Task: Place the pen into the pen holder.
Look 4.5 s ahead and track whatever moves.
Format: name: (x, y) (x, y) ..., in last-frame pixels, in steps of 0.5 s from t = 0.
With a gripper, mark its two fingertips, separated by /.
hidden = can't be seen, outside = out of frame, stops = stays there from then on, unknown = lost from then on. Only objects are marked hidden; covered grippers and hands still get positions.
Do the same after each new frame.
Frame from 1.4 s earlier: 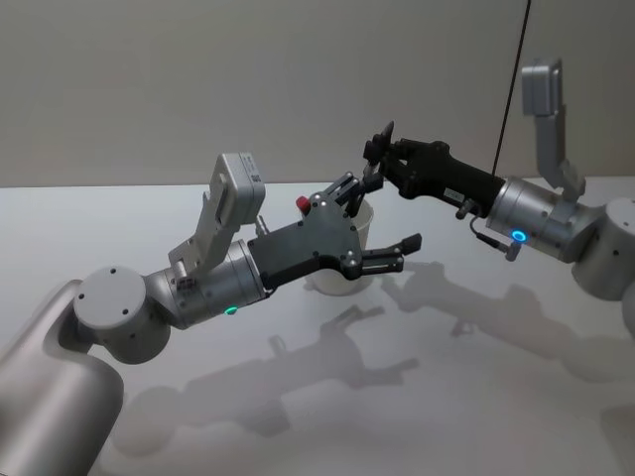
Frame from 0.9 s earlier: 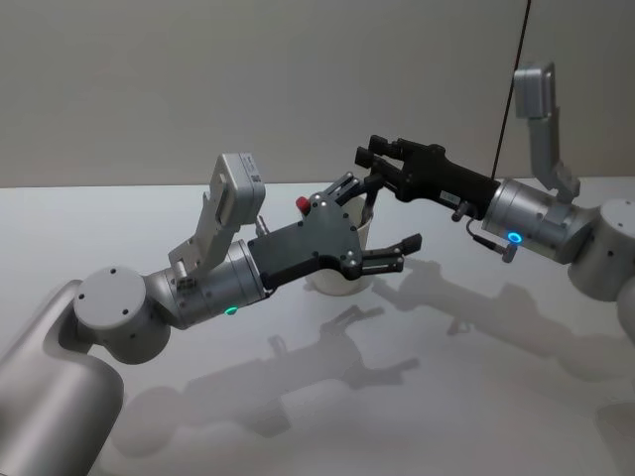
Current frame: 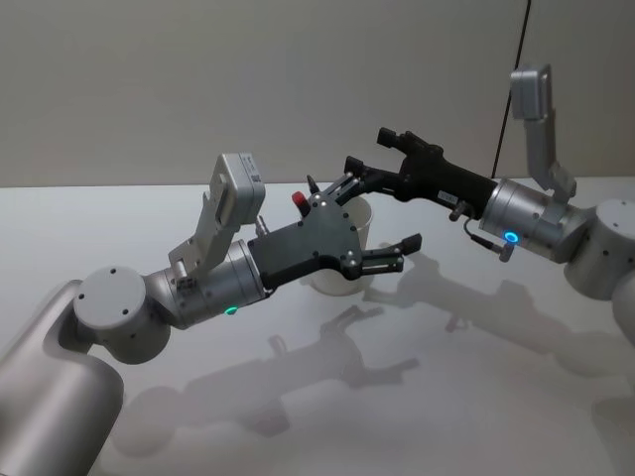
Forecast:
robot's left gripper: (381, 191)/(416, 249) (381, 191)/(416, 249) (381, 191)/(416, 249) (381, 191)/(416, 249) (381, 191)/(416, 249) (381, 191)/(416, 249) (378, 191)/(414, 248) (358, 195)/(401, 246) (336, 202)/(385, 247) (309, 211)/(364, 251)
robot's right gripper: (349, 176)/(381, 147) (352, 170)/(385, 142) (364, 162)/(397, 136) (388, 155)/(422, 131) (412, 153)/(447, 130) (426, 152)/(462, 130) stops

